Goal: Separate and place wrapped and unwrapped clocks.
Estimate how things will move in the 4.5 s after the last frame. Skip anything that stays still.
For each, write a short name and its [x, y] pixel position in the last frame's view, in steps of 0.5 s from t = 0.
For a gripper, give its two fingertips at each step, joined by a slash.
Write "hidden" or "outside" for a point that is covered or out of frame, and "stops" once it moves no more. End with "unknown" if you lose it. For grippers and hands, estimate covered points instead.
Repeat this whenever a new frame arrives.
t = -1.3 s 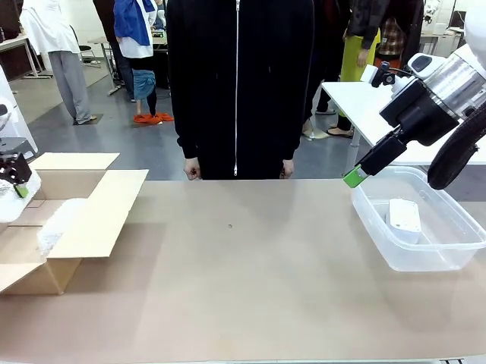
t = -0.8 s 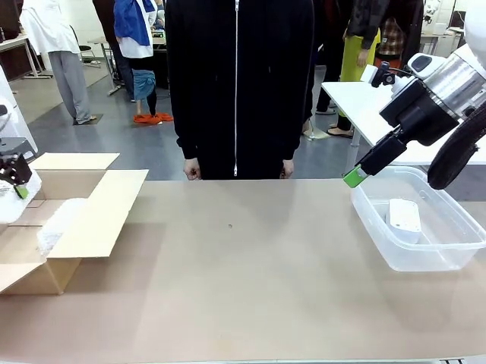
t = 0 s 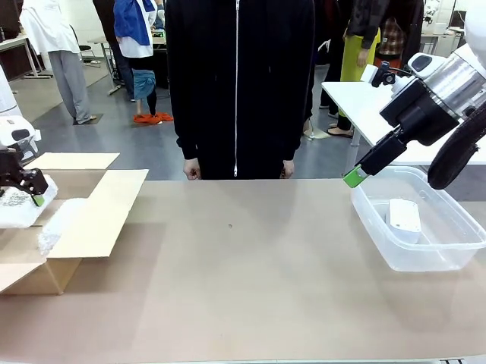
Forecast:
bubble-wrapped clock: [22, 202] [18, 226] [27, 227] stops
robot's left gripper: [40, 203]/[7, 202] [36, 207]/outside [33, 209]/outside [19, 192]/outside outside [2, 166]/outside stops

